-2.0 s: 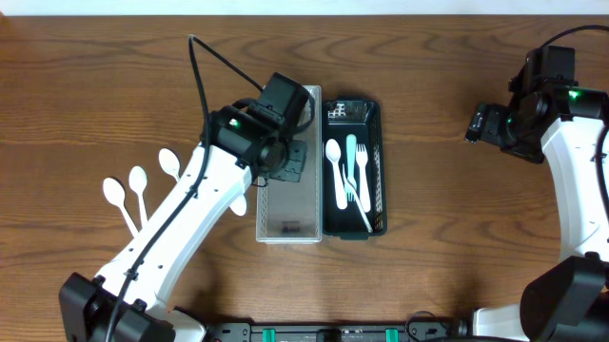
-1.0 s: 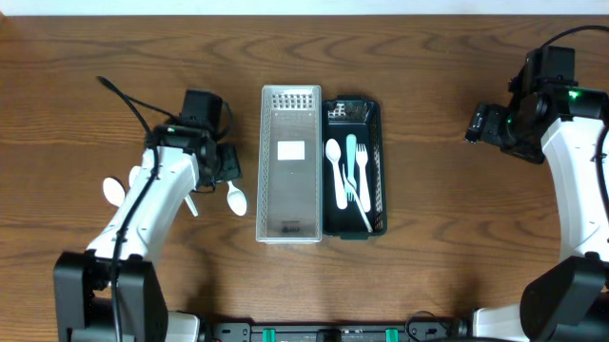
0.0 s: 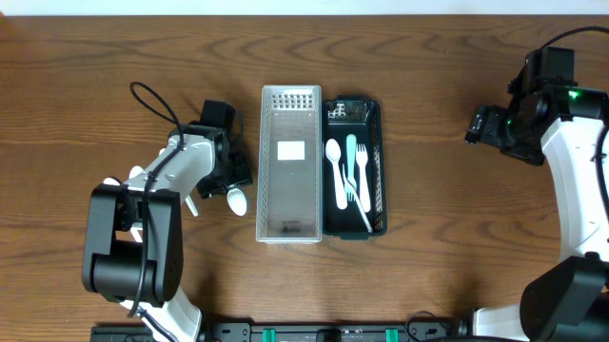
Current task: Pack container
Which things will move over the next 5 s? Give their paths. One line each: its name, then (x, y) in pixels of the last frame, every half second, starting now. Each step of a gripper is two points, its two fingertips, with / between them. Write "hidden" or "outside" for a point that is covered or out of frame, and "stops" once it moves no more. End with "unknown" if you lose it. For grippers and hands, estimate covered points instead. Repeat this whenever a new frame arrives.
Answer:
white plastic spoon: (230, 183) (228, 183) (226, 184) (226, 187) (226, 176) (285, 179) (287, 186) stops
robot's left gripper: (218, 189)/(243, 181) (220, 187)/(234, 182) (225, 185)/(228, 184) (226, 188)/(227, 187) (226, 170)/(228, 170) (285, 170)/(286, 170) (275, 178)/(296, 183) (151, 145)/(197, 134) (152, 178)/(190, 162) (165, 187)/(200, 172) (167, 188)/(200, 173)

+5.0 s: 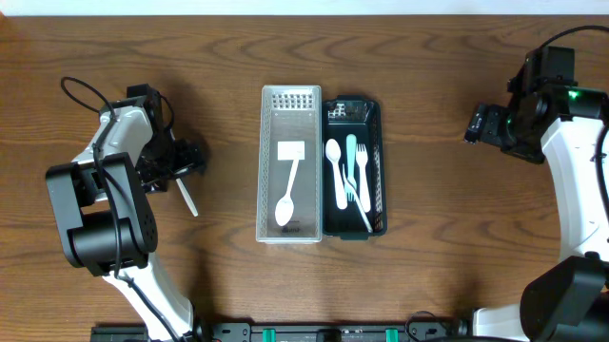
white plastic spoon: (178, 181) (178, 181) (181, 184) (224, 163) hidden hidden (289, 176) stops
robot's left gripper: (167, 188)/(200, 173) (179, 185)/(189, 181) (184, 185)/(185, 184) (213, 145)/(214, 145) (290, 161)/(291, 161) (280, 170)/(297, 173) (140, 148)/(183, 135) (124, 191)/(160, 171) (136, 202)/(170, 183) (126, 204)/(159, 184) (132, 205)/(165, 186)

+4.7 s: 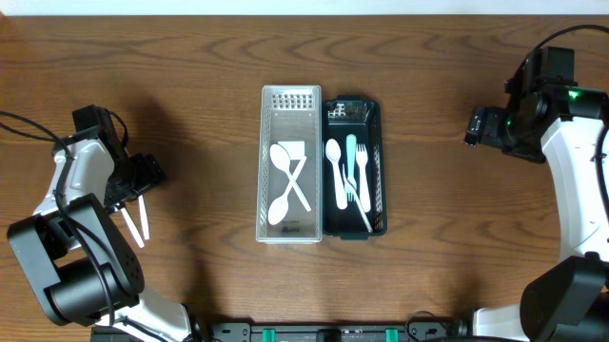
white plastic spoon: (140, 200) (141, 200) (143, 200) (150, 200) (183, 182) hidden hidden (295, 185) stops
robot's left gripper: (125, 202)/(159, 182) (136, 206)/(168, 187) (141, 202)/(162, 190) (151, 196)/(153, 195) (166, 183)/(167, 183) (270, 161)/(271, 161) (283, 174)/(300, 177) (174, 149)/(213, 142) (91, 204)/(126, 174) (114, 215)/(146, 189) (120, 217)/(151, 192)

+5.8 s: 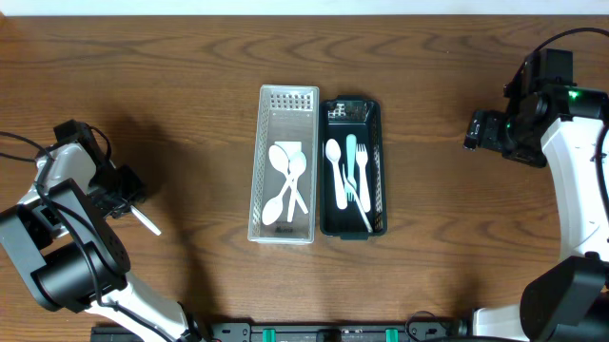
white plastic spoon: (130, 207) (134, 205) (133, 205) (205, 184) (277, 163) (278, 188) stops
robot's left gripper: (131, 208)/(140, 201) (134, 206)/(138, 203) (135, 205)/(136, 204) (178, 164)/(179, 164) (281, 162)/(282, 162) (263, 166)/(287, 171) (176, 138)/(229, 134) (136, 135)/(188, 124) (154, 174)/(209, 169) (136, 217)/(193, 210) (137, 222)/(194, 215)
robot's right gripper: (468, 140)/(514, 153) (468, 141)/(513, 154) (468, 141)/(513, 154) (468, 139)/(514, 152) (468, 139)/(514, 152) (468, 138)/(514, 152) (452, 98)/(501, 106) (417, 78)/(468, 75) (443, 147)/(499, 148) (455, 230)/(511, 231) (454, 236)/(510, 238)

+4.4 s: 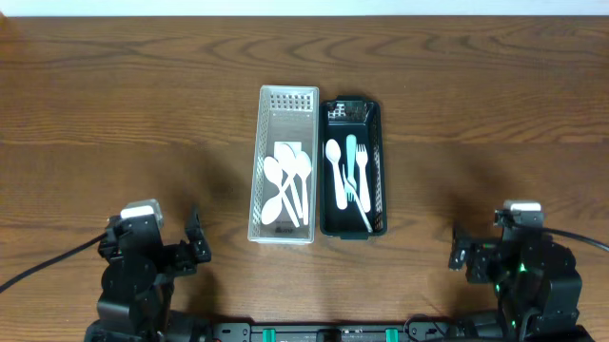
robot's left gripper: (137, 215)/(194, 208) (137, 222)/(194, 215) (137, 222)/(194, 215) (137, 222)/(194, 215) (137, 222)/(194, 215) (137, 222)/(194, 215) (137, 222)/(194, 215) (122, 229)/(179, 218) (138, 201)/(190, 191) stops
robot's right gripper: (455, 221)/(512, 222) (454, 236)/(510, 238) (455, 237)/(511, 238) (455, 211)/(512, 209) (435, 194)/(488, 188) stops

